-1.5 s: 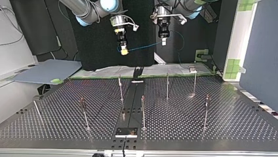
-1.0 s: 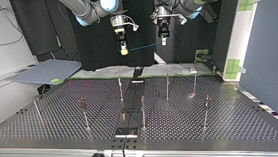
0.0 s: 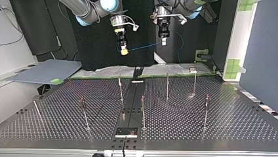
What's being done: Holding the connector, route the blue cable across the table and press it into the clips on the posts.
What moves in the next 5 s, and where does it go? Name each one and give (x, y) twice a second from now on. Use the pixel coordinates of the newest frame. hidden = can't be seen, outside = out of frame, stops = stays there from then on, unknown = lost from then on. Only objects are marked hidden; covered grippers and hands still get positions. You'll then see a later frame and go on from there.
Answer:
blue cable with connector: (161, 42) (161, 42) (161, 42) (161, 42) (161, 42) (161, 42) (163, 41) (165, 40) (170, 43) (177, 50) (183, 57)
robot's left gripper: (164, 45) (164, 45) (164, 45) (164, 45) (164, 45) (166, 44) (172, 44) (174, 44) (180, 48) (191, 55) (197, 58)
robot's right gripper: (125, 52) (125, 52) (125, 52) (125, 52) (125, 52) (126, 52) (125, 42) (126, 42) (134, 51) (141, 62) (145, 69)

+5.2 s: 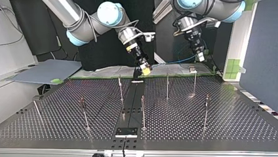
blue cable with connector: (186, 59) (191, 69) (196, 78) (199, 84) (201, 89) (203, 93) (204, 96) (203, 96) (202, 95) (200, 92) (199, 90)
robot's left gripper: (202, 60) (211, 72) (217, 86) (221, 92) (228, 100) (229, 109) (227, 114) (224, 112) (222, 103) (216, 88) (212, 86)
robot's right gripper: (148, 71) (154, 76) (160, 80) (162, 88) (170, 91) (171, 104) (169, 106) (167, 106) (163, 102) (161, 102) (160, 101)

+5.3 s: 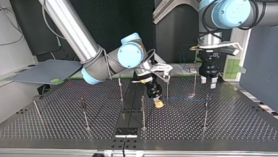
blue cable with connector: (199, 90) (198, 90) (198, 90) (198, 90) (198, 90) (198, 90) (197, 88) (197, 86) (196, 80) (196, 78) (196, 77)
robot's left gripper: (210, 85) (199, 91) (196, 96) (193, 106) (191, 109) (191, 109) (190, 102) (189, 92) (186, 78) (183, 78) (180, 76)
robot's right gripper: (160, 101) (159, 102) (157, 102) (158, 102) (158, 102) (158, 102) (158, 100) (157, 93) (155, 88) (153, 79) (151, 76)

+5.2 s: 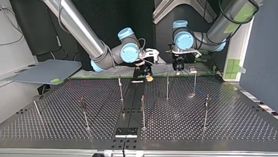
blue cable with connector: (195, 77) (195, 78) (195, 80) (194, 82) (193, 83) (193, 82) (193, 80) (192, 80) stops
robot's left gripper: (178, 75) (177, 80) (180, 84) (181, 89) (181, 89) (180, 83) (180, 75) (171, 65) (166, 66) (158, 71) (156, 79)
robot's right gripper: (150, 76) (150, 79) (147, 80) (143, 82) (140, 84) (140, 84) (139, 84) stops

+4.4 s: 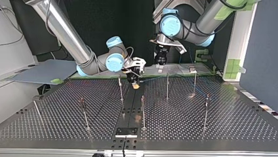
blue cable with connector: (191, 81) (191, 81) (191, 81) (191, 81) (191, 81) (191, 81) (190, 82) (188, 82) (187, 83) (185, 83) (183, 84)
robot's left gripper: (159, 70) (156, 77) (155, 84) (156, 84) (155, 84) (157, 83) (162, 87) (168, 94) (170, 103) (163, 100) (161, 107)
robot's right gripper: (137, 84) (137, 84) (137, 84) (137, 84) (137, 84) (136, 87) (135, 90) (131, 93) (128, 93) (124, 95) (120, 97)

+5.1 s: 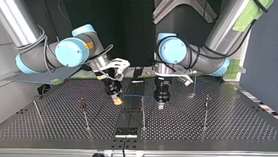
blue cable with connector: (182, 84) (180, 85) (177, 86) (176, 87) (176, 86) (176, 85) stops
robot's left gripper: (161, 108) (159, 113) (163, 118) (161, 116) (160, 106) (158, 93) (151, 86) (131, 83) (129, 88) (128, 103) (124, 110)
robot's right gripper: (120, 98) (115, 102) (109, 106) (108, 106) (107, 107) (104, 107) (102, 107) (99, 107) stops

